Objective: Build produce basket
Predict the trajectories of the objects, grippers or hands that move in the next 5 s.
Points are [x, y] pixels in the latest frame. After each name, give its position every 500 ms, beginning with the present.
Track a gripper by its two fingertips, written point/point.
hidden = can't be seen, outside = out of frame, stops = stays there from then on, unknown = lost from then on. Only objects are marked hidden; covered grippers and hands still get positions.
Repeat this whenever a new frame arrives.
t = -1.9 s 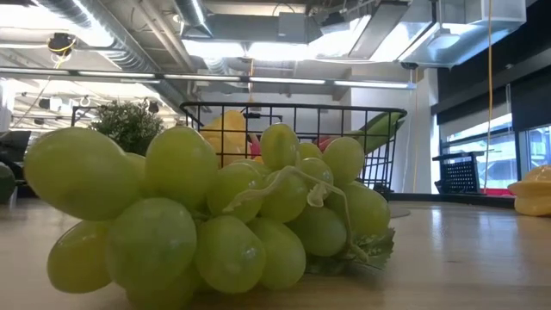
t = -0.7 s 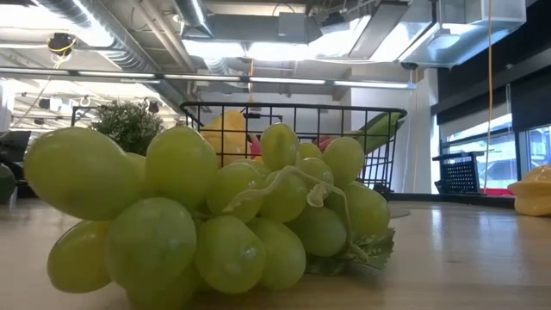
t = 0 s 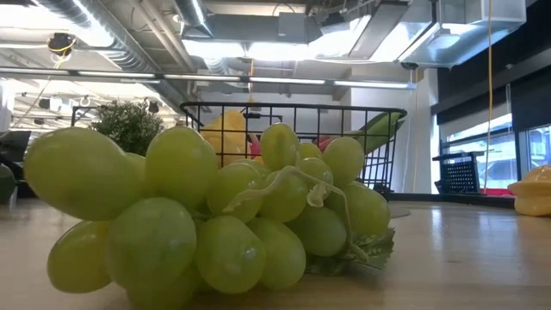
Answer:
bright red chili pepper: hidden [5, 96] [83, 82] [210, 69] [294, 88] [301, 115] [300, 117] [298, 118] hidden hidden hidden
robot's left gripper: outside outside [48, 77]/[49, 77] [217, 72]/[217, 72] [297, 102]/[297, 101] [294, 128]/[295, 127] [292, 129]/[294, 128] [290, 131]/[291, 131] [289, 131]/[293, 129] [242, 99]/[248, 92] [163, 81]/[169, 70]

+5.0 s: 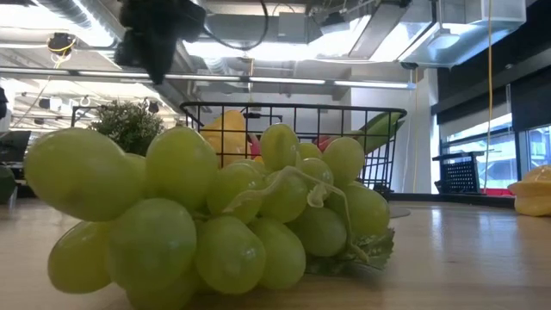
yellow star fruit: [539, 191] [539, 191] [539, 191] [539, 191] [539, 191] [539, 191] [539, 191] [531, 191] [488, 164] [422, 118] [360, 87]
robot's right gripper: outside outside/[475, 7] [527, 58]/[544, 64] [536, 101]/outside [528, 115]/[535, 117] [522, 137]/[530, 135] outside [540, 172]/[549, 170] [527, 176]/[528, 176] [475, 135]/[475, 135] [350, 51]/[350, 51]

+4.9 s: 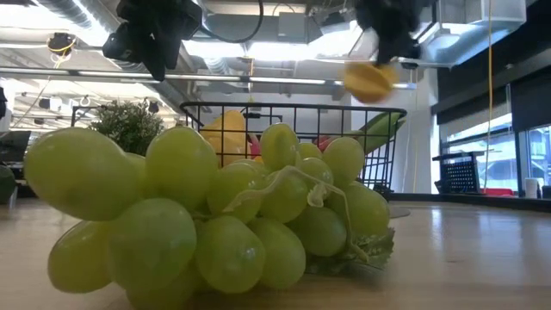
yellow star fruit: [369, 82] [323, 108] [285, 130] [284, 135] stops
bunch of green grapes: [205, 214] [205, 214] [205, 214] [205, 214] [205, 214] [205, 214] [205, 214] [205, 214] [205, 214] [205, 214] [222, 216]
robot's left gripper: [165, 78]/[173, 67] [165, 78]/[174, 68] [165, 78]/[174, 68] [163, 79]/[172, 69] [126, 86]/[137, 80] [79, 76]/[88, 70] [146, 50]/[147, 34] [189, 19]/outside [182, 135]/[160, 106] [212, 154]/[194, 130] [226, 175]/[206, 151]
robot's right gripper: [376, 65]/[376, 65] [298, 74]/[298, 74] [291, 115]/[292, 117] [290, 114]/[294, 122] [294, 74]/[297, 80] [329, 37]/[327, 44] outside/[368, 5] outside outside outside outside

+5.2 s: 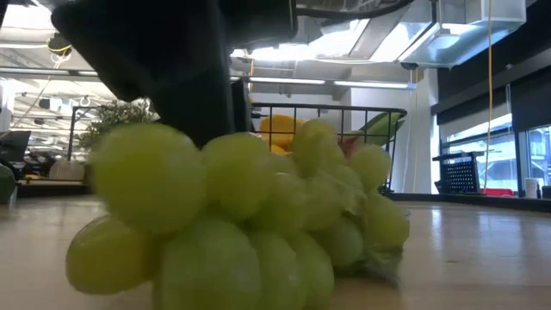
bunch of green grapes: [234, 217] [252, 184] [311, 63] [283, 84] [252, 109] [247, 121] stops
robot's left gripper: [241, 189]/[223, 163] [235, 175]/[234, 173] outside [283, 24]/[283, 24] [247, 87]/[247, 87] [241, 107]/[241, 107] [239, 109]/[243, 108] [232, 69]/[236, 64] [200, 43]/[203, 34] [131, 52]/[138, 42] [132, 53]/[139, 43]

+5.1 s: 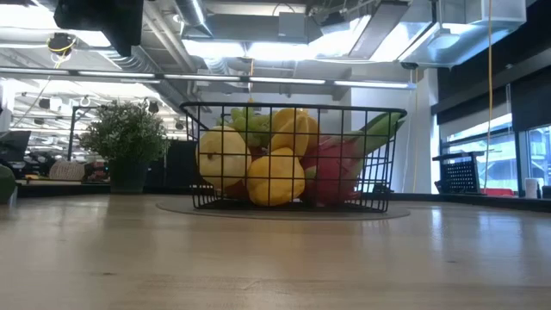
dark red chili pepper: hidden hidden hidden hidden hidden hidden hidden [399, 36] [382, 67] [365, 98] [352, 124]
robot's right gripper: outside outside outside outside outside outside [481, 50]/[481, 50] outside [351, 51]/[351, 51] [348, 72]/[348, 72] [344, 94]/[344, 94]

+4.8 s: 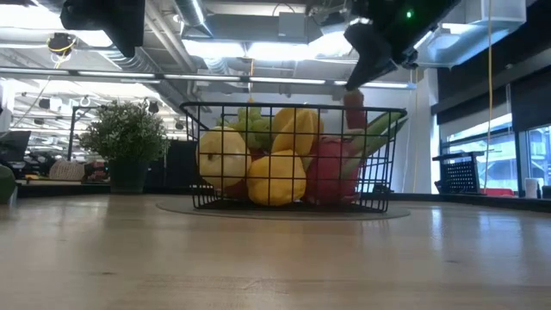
dark red chili pepper: [355, 116] [348, 136] [350, 143] stops
robot's left gripper: [135, 54]/[141, 45] [135, 54]/[141, 45] [124, 54]/[130, 45] [48, 68]/[58, 66] outside outside outside outside outside outside/[2, 163] outside/[3, 182]
robot's right gripper: [347, 80]/[347, 80] [337, 107]/[338, 107] [329, 103]/[334, 105] [317, 26]/[320, 36] outside/[319, 9] outside/[320, 4] stops

